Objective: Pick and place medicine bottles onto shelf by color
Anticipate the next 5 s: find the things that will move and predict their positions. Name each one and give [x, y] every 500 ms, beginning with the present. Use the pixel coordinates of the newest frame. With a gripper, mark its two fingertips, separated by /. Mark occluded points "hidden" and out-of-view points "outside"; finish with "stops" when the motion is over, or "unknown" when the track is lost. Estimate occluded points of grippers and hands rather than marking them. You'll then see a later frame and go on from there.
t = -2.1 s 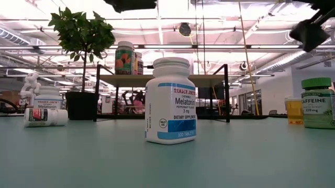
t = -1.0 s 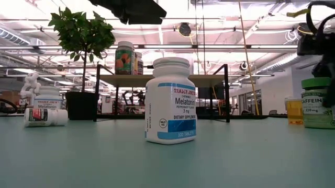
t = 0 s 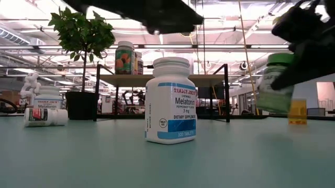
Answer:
green caffeine bottle: [276, 84] [255, 97] [240, 95] [236, 96] [232, 98] [227, 99] [215, 76] [190, 43] [165, 51] [162, 55] [173, 45]
robot's left gripper: [195, 28]/[203, 21] [242, 56]/[255, 52] [238, 71]/[250, 67] [236, 74]/[248, 70] [236, 75]/[244, 72] [230, 78]/[239, 77] [222, 70]/[230, 67] [187, 27]/[193, 22] [161, 45]/[168, 43] [160, 45]/[167, 43] [173, 36]/[179, 31]
robot's right gripper: [272, 85]/[261, 88] [252, 103]/[240, 103] [236, 101]/[225, 100] [232, 101]/[222, 100] [233, 101]/[221, 100] [224, 90]/[218, 88] [245, 72]/[237, 78] [244, 72]/[240, 79] [245, 74]/[241, 81] [245, 73]/[241, 80] [235, 49]/[231, 58]

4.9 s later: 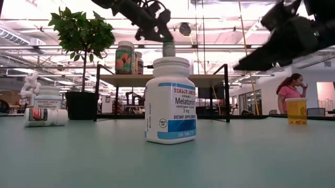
green caffeine bottle: [169, 50] [189, 25] [208, 6] [214, 11] [219, 18] [215, 37] [215, 37] [211, 40] [193, 38] [174, 30] [164, 48]
robot's left gripper: [166, 41]/[173, 38] [191, 9]/outside outside [216, 2]/outside [218, 4]/outside [208, 32]/[216, 18] [209, 30]/[216, 17] [211, 32]/[216, 22] [192, 38]/[198, 31] [174, 25]/[180, 19] [159, 41]/[165, 39]
robot's right gripper: [239, 61]/[235, 68] [227, 14]/[224, 28] outside/[218, 17] [221, 11]/[213, 28] [219, 24]/[214, 34] [217, 41]/[212, 49] [217, 43]/[211, 50] [214, 46]/[209, 53] [213, 36]/[209, 49] [216, 28]/[211, 42] [216, 30]/[211, 43]

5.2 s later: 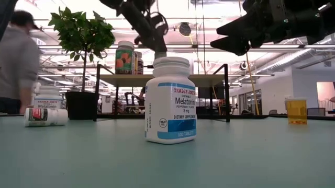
green caffeine bottle: [161, 58] [158, 65] stops
robot's left gripper: [162, 52]/[168, 50] [159, 58]/[165, 57] [158, 62]/[164, 62] [158, 62]/[165, 61] [159, 61]/[166, 61] [158, 60]/[165, 61] [157, 58]/[164, 60] [158, 46]/[165, 47] [133, 11]/[141, 7] [124, 43]/[126, 37] [148, 48]/[150, 45]
robot's right gripper: [216, 31]/[211, 44] [216, 34]/[212, 46] [216, 34]/[212, 46] [216, 34]/[212, 46] [216, 35]/[212, 46] [216, 36]/[212, 47] [217, 36]/[212, 48] [216, 40]/[213, 51] [221, 40]/[215, 53] [232, 18]/[217, 38] [238, 20]/[216, 41]

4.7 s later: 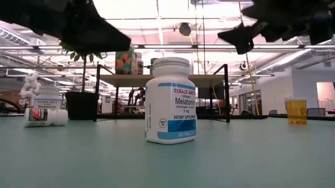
white and blue melatonin bottle: [171, 102] [171, 102] [171, 102] [171, 102] [173, 102] [175, 103] [178, 103] [184, 103] [186, 99] [184, 99] [182, 103]
robot's left gripper: [129, 47]/[130, 41] [164, 52]/[167, 49] [175, 36]/[177, 28] [166, 67]/[167, 50] [169, 79]/[175, 65] [161, 96]/[162, 91] [163, 97]/[167, 89] [180, 72]/[185, 60] [191, 88]/[198, 84] [187, 92]/[194, 88] [182, 100]/[190, 96]
robot's right gripper: [240, 11]/[219, 34] [239, 1]/[212, 28] [226, 56]/[206, 67] [221, 58]/[204, 68] [215, 59]/[203, 68] [214, 58]/[202, 69] [214, 56]/[202, 68] [213, 56]/[202, 68] [217, 57]/[204, 69] [208, 39]/[198, 57] [178, 57]/[174, 66]

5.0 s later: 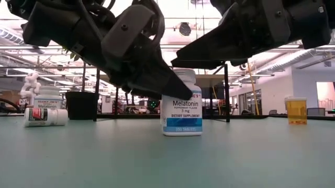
white and blue melatonin bottle: [182, 103] [181, 103] [181, 103] [175, 94] [165, 77] [155, 61] [155, 63] [154, 66] stops
robot's left gripper: [182, 100]/[190, 96] [179, 99]/[192, 93] [173, 106]/[188, 103] [154, 121]/[164, 127] [124, 102]/[138, 109] [131, 99]/[146, 105] [133, 99]/[148, 105] [131, 101]/[147, 105] [120, 100]/[136, 102] [69, 51]/[78, 48] [55, 71]/[59, 77]
robot's right gripper: [178, 57]/[174, 66] [176, 67]/[173, 73] [175, 85]/[172, 91] [174, 86]/[171, 89] [153, 38]/[154, 41] [153, 52]/[155, 53] [153, 60]/[156, 62] [153, 58]/[157, 61] [166, 45]/[170, 49] [207, 36]/[204, 49] [219, 34]/[214, 49]

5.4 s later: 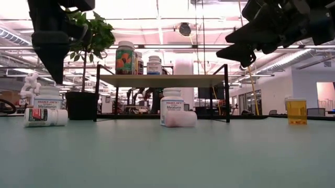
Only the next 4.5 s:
white and blue melatonin bottle: [48, 104] [48, 104] [47, 104] [120, 105] [250, 110] [238, 114] [230, 115] [230, 115] [229, 114] [227, 112]
small white bottle with red and green label: [46, 118] [46, 118] [46, 118] [50, 119] [32, 122] stops
robot's left gripper: [60, 82]/[61, 85] [54, 86]/[54, 89] [50, 97]/[48, 99] [47, 99]/[46, 101] [66, 88]/[66, 88] [143, 54]/[145, 46] [158, 79]/[162, 69] [152, 95]/[151, 87] [148, 99]/[145, 94] [145, 102]/[142, 97]
robot's right gripper: [225, 39]/[218, 54] [231, 46]/[222, 59] [234, 45]/[224, 59] [234, 46]/[224, 60] [235, 48]/[225, 61] [235, 50]/[236, 52] [244, 67]/[254, 66] [243, 99]/[253, 101] [235, 106]/[245, 110] [230, 114]/[240, 118]

